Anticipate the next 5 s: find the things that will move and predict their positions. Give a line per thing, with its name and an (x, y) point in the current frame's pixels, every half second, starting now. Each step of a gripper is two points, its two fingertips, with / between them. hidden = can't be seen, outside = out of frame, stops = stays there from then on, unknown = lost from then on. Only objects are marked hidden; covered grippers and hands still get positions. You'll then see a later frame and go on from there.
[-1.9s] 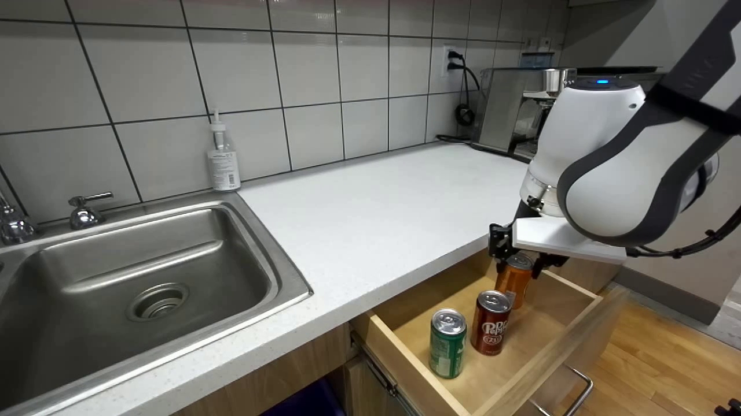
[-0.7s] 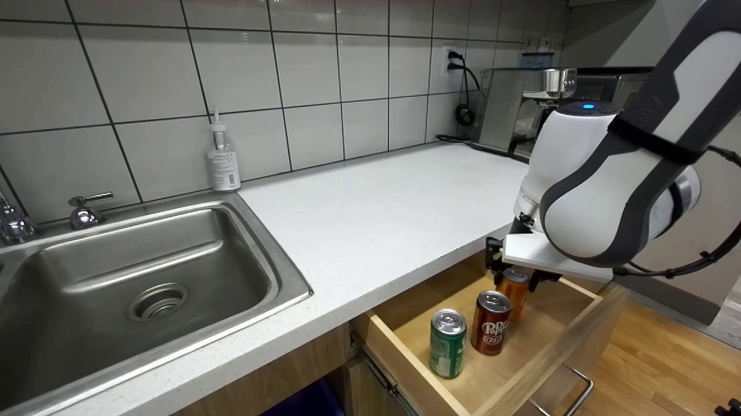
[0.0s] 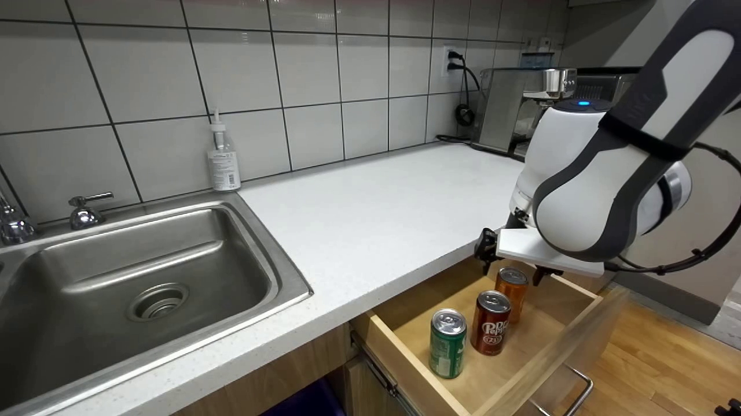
gripper: (533, 281)/(487, 273) (531, 277)/(485, 270) (533, 272)/(487, 264) (542, 270)/(495, 262) (552, 270)/(503, 262) (556, 267)/(508, 266) (561, 275)/(515, 279) (562, 276)/(515, 281) (562, 277)/(516, 282) (559, 277)/(513, 284) (558, 284)/(513, 296)

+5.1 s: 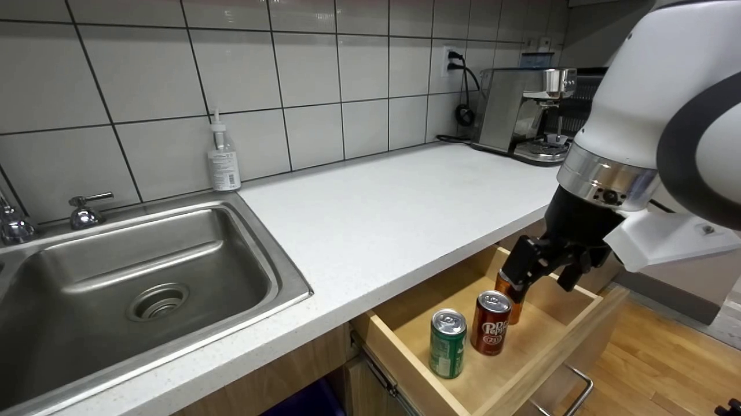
orange soda can: (508, 297) (508, 297) (508, 297) (508, 297) (508, 297) (508, 297) (508, 297) (508, 297) (506, 295) (499, 290) (495, 287)
dark red Dr Pepper can: (490, 322) (490, 322) (490, 322) (490, 322) (490, 322) (490, 322) (490, 322) (490, 322) (488, 322) (480, 315) (475, 312)
green soda can: (447, 343) (447, 343) (447, 343) (447, 343) (447, 343) (447, 343) (447, 343) (447, 343) (445, 342) (437, 335) (433, 330)
wooden drawer with metal handle: (494, 342) (494, 342) (494, 342) (494, 342) (494, 342) (494, 342) (494, 342) (494, 342) (492, 342) (485, 338) (481, 337)
gripper: (559, 285)/(515, 298) (573, 296)/(532, 314) (583, 302)/(544, 324) (586, 307)/(549, 331) (599, 321)/(562, 348) (617, 341)/(584, 373) (624, 359)/(592, 394) (608, 367)/(577, 402) (581, 365)/(551, 399) (566, 355)/(537, 388) (560, 348)/(532, 379)

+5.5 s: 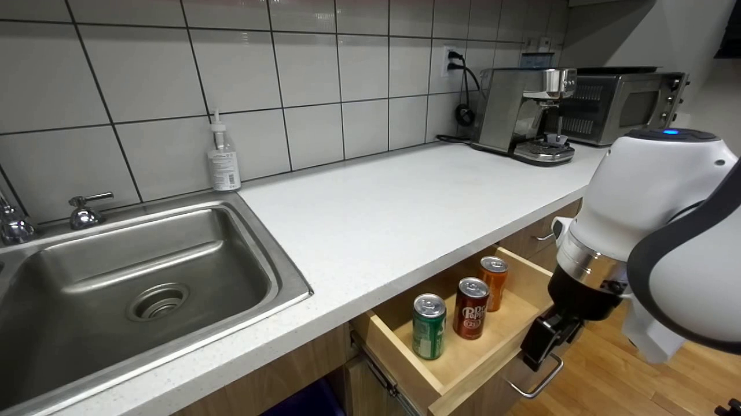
orange soda can: (491, 284) (488, 282) (486, 281) (485, 281) (482, 278) (478, 276) stops
dark red Dr Pepper can: (470, 309) (468, 306) (466, 305) (464, 304) (460, 301) (455, 298) stops
green soda can: (428, 326) (426, 324) (424, 322) (422, 321) (419, 319) (415, 315) stops
wooden drawer with metal handle: (476, 335) (474, 334) (472, 333) (470, 333) (467, 331) (462, 328) stops
gripper: (561, 338)/(532, 366) (562, 330)/(533, 356) (562, 324)/(533, 349) (560, 320)/(531, 345) (557, 315)/(529, 340) (547, 303)/(518, 326) (531, 285)/(502, 306) (539, 285)/(511, 308) (568, 300)/(540, 325) (569, 316)/(543, 343) (562, 322)/(535, 349)

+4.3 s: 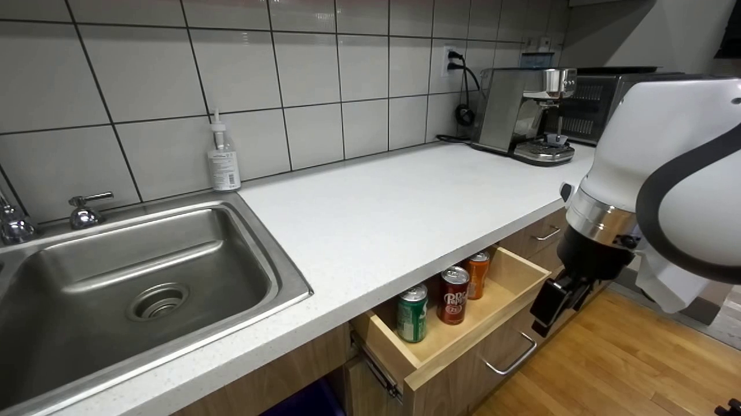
dark red Dr Pepper can: (452, 296) (452, 296) (452, 296) (450, 295) (445, 290) (441, 287) stops
wooden drawer with metal handle: (460, 327) (460, 327) (460, 327) (458, 326) (453, 323) (449, 320) (446, 318) (443, 316) (440, 314) (436, 311) (434, 310)
gripper: (568, 306)/(541, 332) (567, 322)/(541, 349) (553, 320)/(526, 347) (533, 313)/(507, 338) (523, 309)/(497, 332) (514, 305)/(488, 327) (509, 302)/(483, 323) (505, 299)/(479, 320) (502, 296)/(476, 316) (495, 289)/(469, 308) (493, 286)/(468, 305)

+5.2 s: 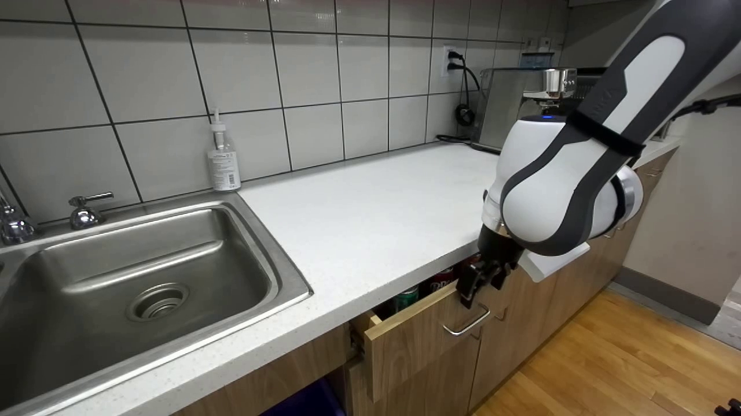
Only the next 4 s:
gripper: (494, 286)/(468, 305) (494, 286)/(468, 304) (502, 291)/(476, 310) (527, 291)/(501, 312) (552, 283)/(524, 305) (565, 263)/(536, 284) (568, 233)/(538, 251) stops

